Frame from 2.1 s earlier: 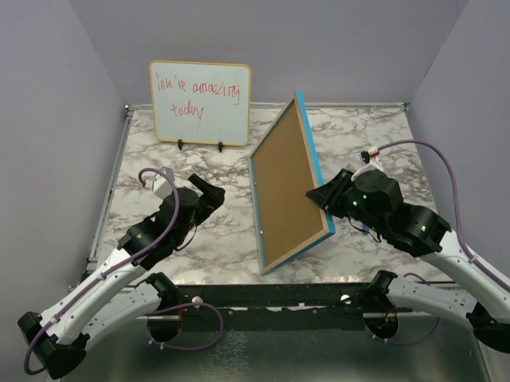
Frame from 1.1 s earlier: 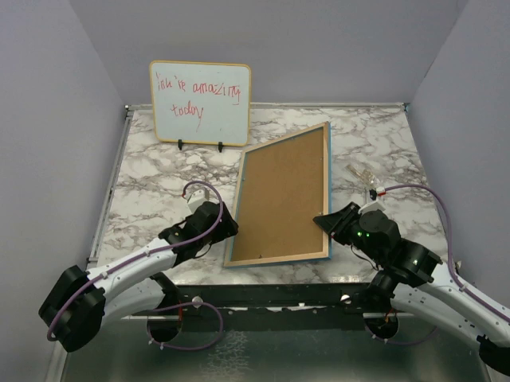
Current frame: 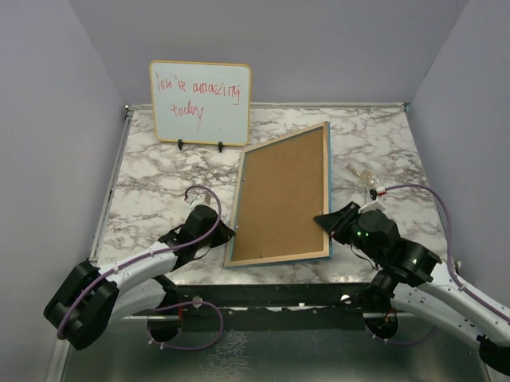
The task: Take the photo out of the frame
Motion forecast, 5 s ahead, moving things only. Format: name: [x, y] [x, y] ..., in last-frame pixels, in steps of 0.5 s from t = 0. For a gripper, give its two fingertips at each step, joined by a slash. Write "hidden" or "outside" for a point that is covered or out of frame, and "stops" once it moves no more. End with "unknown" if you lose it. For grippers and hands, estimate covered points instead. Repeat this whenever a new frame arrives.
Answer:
wooden picture frame: [281, 196] [282, 198] [278, 204] [275, 210] [273, 212] [269, 212] stops
robot's left gripper: [232, 233]/[233, 233] [231, 233]/[232, 233] [225, 234]/[226, 234] [222, 237]/[223, 236] [220, 238]/[221, 237] [217, 239]/[219, 238] [207, 237]/[225, 228] [204, 217]/[226, 211] [202, 217]/[222, 213] [211, 221]/[222, 221] [215, 219]/[221, 219]
robot's right gripper: [316, 218]/[319, 221] [313, 219]/[325, 227] [310, 228]/[322, 237] [308, 239]/[320, 251] [309, 238]/[324, 253] [310, 236]/[328, 249] [306, 216]/[330, 227] [310, 203]/[332, 211] [306, 213]/[326, 218] [306, 206]/[319, 209] [308, 200]/[322, 203]

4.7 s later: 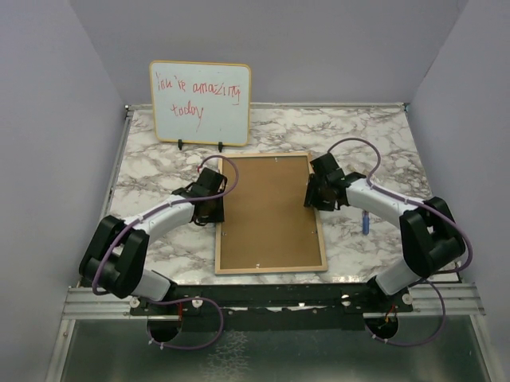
blue and red screwdriver: [366, 215] [366, 215] [366, 215] [366, 215] [366, 215] [366, 214] [365, 213] [357, 208] [331, 198] [312, 200] [296, 207]
robot's left gripper: [213, 219]/[221, 219] [216, 219]/[221, 219] [207, 214]/[222, 214] [203, 208]/[218, 207] [203, 207]/[217, 206] [203, 207]/[217, 206] [203, 208]/[217, 207] [203, 209]/[216, 208] [213, 202]/[236, 201] [243, 193]/[260, 191] [246, 186]/[262, 185]
robot's right gripper: [306, 205]/[318, 208] [319, 198]/[335, 203] [355, 200]/[376, 216] [355, 215]/[371, 228] [354, 216]/[369, 227] [354, 217]/[367, 227] [359, 219]/[363, 222] [351, 217]/[354, 219] [328, 206]/[330, 207] [321, 211]/[322, 211] [292, 216]/[294, 215]

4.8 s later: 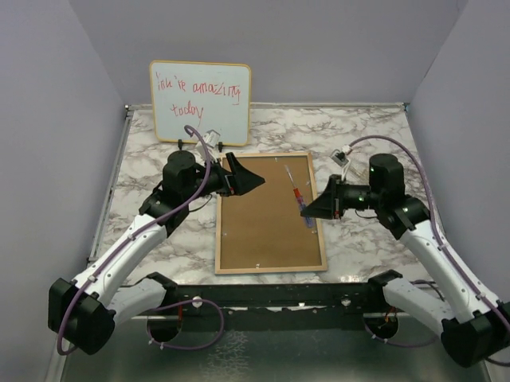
blue and red screwdriver: [300, 201] [288, 218] [276, 235] [272, 241] [271, 240] [272, 237] [274, 234] [275, 221] [270, 209] [269, 207] [272, 204]
robot's left gripper: [248, 180]/[264, 179] [246, 194]/[261, 195] [255, 212]/[262, 214] [257, 219]/[259, 219] [257, 220]/[259, 221] [258, 221]/[258, 221] [258, 217]/[258, 217] [255, 204]/[255, 204] [247, 196]/[247, 196] stops
robot's right gripper: [302, 212]/[303, 211] [284, 237]/[285, 235] [281, 246]/[282, 244] [278, 250]/[279, 248] [278, 250]/[279, 248] [277, 250]/[279, 248] [274, 244]/[284, 231] [313, 195]/[335, 198] [315, 188]/[343, 194] [323, 179]/[345, 185] [311, 192]/[325, 198]

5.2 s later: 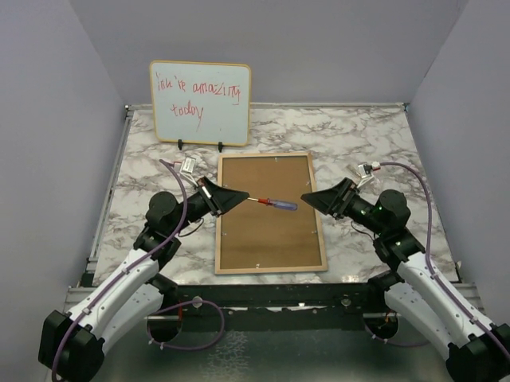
robot's right gripper: [304, 196]/[311, 199] [286, 204]/[287, 203] [279, 198]/[279, 196] [276, 199]/[275, 198] [276, 199]/[275, 198] [274, 201]/[273, 200] [273, 200]/[273, 199] [273, 201]/[273, 200] [273, 200]/[273, 199] [273, 201]/[274, 201] [276, 206]/[277, 206]

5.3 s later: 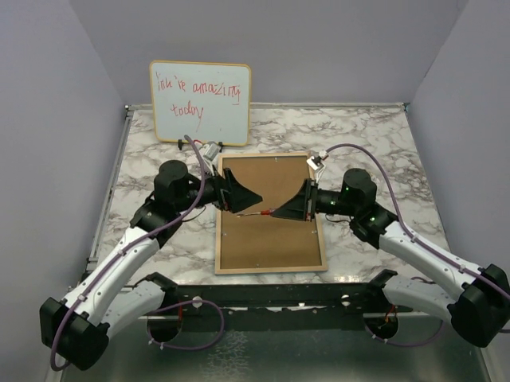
blue and red screwdriver: [271, 213] [270, 216] [268, 219] [268, 221] [268, 222] [269, 222] [269, 223] [269, 223] [272, 220] [274, 221] [277, 229]
robot's left gripper: [248, 193]/[262, 198] [255, 219]/[259, 230] [259, 228]/[260, 231] [260, 229]/[260, 229] [260, 230]/[260, 230] [260, 230]/[260, 230] [260, 231]/[260, 231] [259, 228]/[261, 233] [231, 201]/[252, 210] [200, 205]/[227, 202] [201, 203]/[226, 201]
robot's right gripper: [273, 214]/[274, 213] [274, 223]/[274, 222] [270, 222]/[270, 221] [270, 222]/[270, 220] [271, 222]/[270, 221] [271, 222]/[271, 221] [270, 225]/[270, 224] [270, 227]/[270, 226] [274, 215]/[277, 215] [266, 221]/[270, 220] [265, 229]/[269, 227]

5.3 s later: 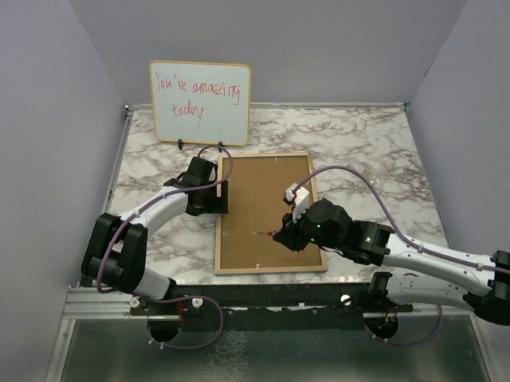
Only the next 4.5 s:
blue and red screwdriver: [278, 234] [283, 233] [285, 234] [269, 231] [251, 228] [244, 227] [242, 227] stops
robot's left gripper: [205, 212]/[227, 211] [208, 214]/[225, 214] [210, 215]/[226, 215] [211, 216]/[225, 217] [215, 216]/[223, 216] stops
robot's right gripper: [275, 235]/[278, 231] [285, 241]/[287, 238] [282, 236]/[285, 233] [263, 234]/[267, 232] [245, 229]/[249, 227] [238, 230]/[242, 229] [238, 227]/[242, 227] [235, 230]/[239, 229] stops

